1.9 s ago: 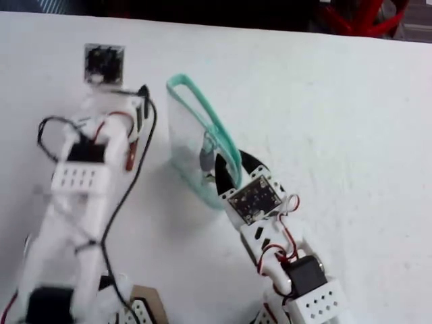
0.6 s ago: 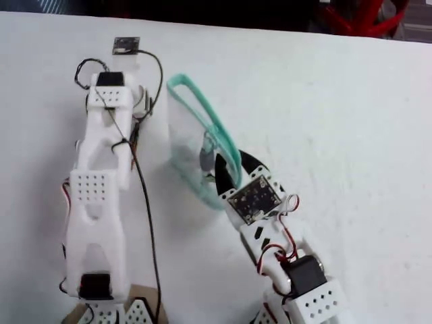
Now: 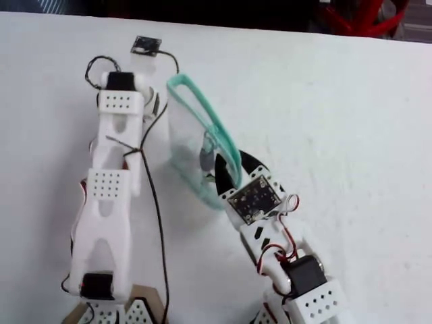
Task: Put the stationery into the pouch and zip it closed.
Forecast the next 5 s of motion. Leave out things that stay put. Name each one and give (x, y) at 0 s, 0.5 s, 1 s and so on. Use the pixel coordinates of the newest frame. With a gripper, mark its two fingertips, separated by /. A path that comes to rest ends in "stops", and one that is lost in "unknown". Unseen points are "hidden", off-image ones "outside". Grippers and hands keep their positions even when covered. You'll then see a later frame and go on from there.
dark pen with red-brown cap: (134, 127) hidden hidden (143, 127) (137, 103) (127, 45) (196, 40) (204, 67) (191, 84) (175, 102) (186, 115)
left gripper: (126, 122)/(148, 122) (127, 121)/(141, 121) (130, 119)/(138, 119) (137, 113)/(145, 114) (134, 70)/(143, 70) (136, 25)/(147, 27) (194, 23)/(207, 27) (208, 48)/(218, 53) (193, 66)/(204, 72) (173, 76)/(193, 85) (176, 67)/(205, 78)

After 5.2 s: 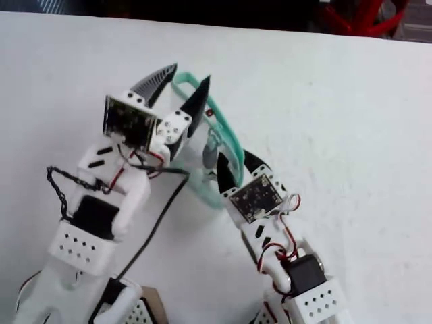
clear zip pouch with teal trim: (205, 142) (246, 141) (227, 140) (227, 140) (228, 140) (225, 140) (220, 140) (215, 140) (213, 138) (210, 139) (205, 143)
dark pen with red-brown cap: (191, 120) (249, 119) (223, 121) (224, 121) (224, 122) (219, 121) (210, 118) (201, 116) (198, 115) hidden hidden
left gripper: (177, 63)/(210, 75) (174, 78)/(207, 90) (208, 130)/(244, 153) (224, 147)/(250, 181) (236, 146)/(246, 159) (230, 130)/(235, 135) (213, 104)/(218, 109) (196, 78)/(202, 84) (187, 68)/(193, 73) (182, 73)/(188, 78) (180, 89)/(186, 94)
right gripper: (221, 151)/(238, 147) (263, 154)/(281, 154) (240, 156)/(259, 155) (240, 156)/(259, 155) (240, 156)/(260, 156) (238, 155)/(258, 155) (235, 154)/(254, 153) (232, 153)/(251, 151) (233, 153)/(251, 151) (228, 152)/(244, 147) (219, 150)/(233, 140)

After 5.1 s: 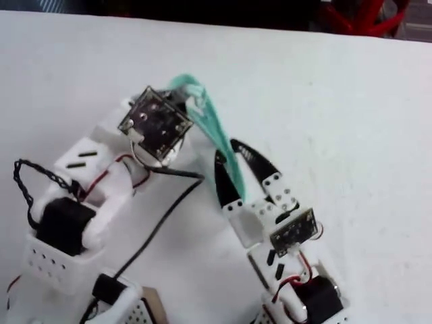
clear zip pouch with teal trim: (205, 144) (215, 141) (205, 127) (203, 131) (202, 134) (200, 138) (194, 144) (188, 149) (186, 148) (190, 146) (203, 143)
dark pen with red-brown cap: hidden (201, 119) (193, 119) (192, 119) (190, 119) (190, 119) hidden hidden hidden hidden hidden
left gripper: (180, 92)/(186, 97) (185, 84)/(191, 89) (153, 60)/(159, 64) (163, 65)/(169, 69) (172, 69)/(178, 73) (175, 72)/(181, 76) (167, 71)/(173, 75) (160, 70)/(166, 74) (144, 58)/(150, 61) (128, 61)/(152, 67) (122, 81)/(154, 87)
right gripper: (217, 149)/(231, 139) (242, 138)/(251, 134) (252, 138)/(258, 136) (236, 146)/(258, 135) (219, 154)/(257, 133) (205, 162)/(247, 138) (198, 170)/(223, 152) (190, 178)/(199, 166) (189, 180)/(198, 169) (194, 170)/(204, 160) (214, 157)/(225, 150)

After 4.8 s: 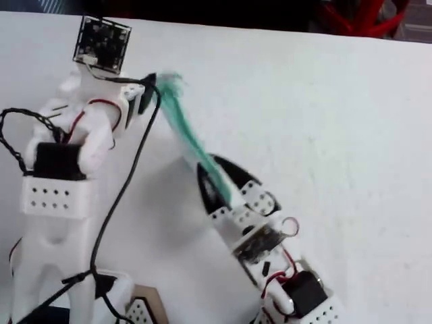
clear zip pouch with teal trim: (194, 144) (218, 142) (242, 139) (245, 152) (248, 163) (247, 165) (247, 165) (247, 166) (213, 163) stops
dark pen with red-brown cap: hidden hidden (242, 128) (249, 138) (256, 147) (260, 152) (261, 153) (261, 154) (230, 155) stops
left gripper: (119, 65)/(155, 73) (127, 106)/(152, 109) (134, 147)/(149, 146) (138, 146)/(154, 146) (142, 146)/(159, 146) (142, 146)/(159, 146) (141, 145)/(159, 142) (141, 145)/(159, 142) (141, 145)/(159, 142) (144, 146)/(161, 143) (99, 144)/(110, 144)
right gripper: (198, 162)/(208, 153) (236, 151)/(251, 146) (274, 139)/(294, 139) (280, 156)/(296, 155) (289, 168)/(302, 166) (312, 157)/(322, 156) (325, 161)/(333, 160) (315, 170)/(323, 168) (276, 169)/(283, 167) (302, 155)/(308, 153) (309, 167)/(316, 165)

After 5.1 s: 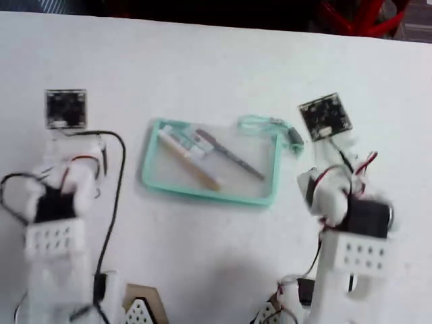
left gripper: (92, 144)/(103, 144) (58, 166)/(62, 166) (79, 171)/(92, 171) (104, 175)/(127, 174) (112, 194)/(131, 192) (118, 213)/(132, 212) (120, 217)/(134, 216) (121, 219)/(135, 219) stops
right gripper: (311, 169)/(317, 167) (323, 184)/(330, 184) (316, 184)/(322, 184) (307, 183)/(312, 184) (297, 191)/(302, 191) (286, 199)/(292, 200) (284, 210)/(289, 210) (282, 221)/(288, 220) stops

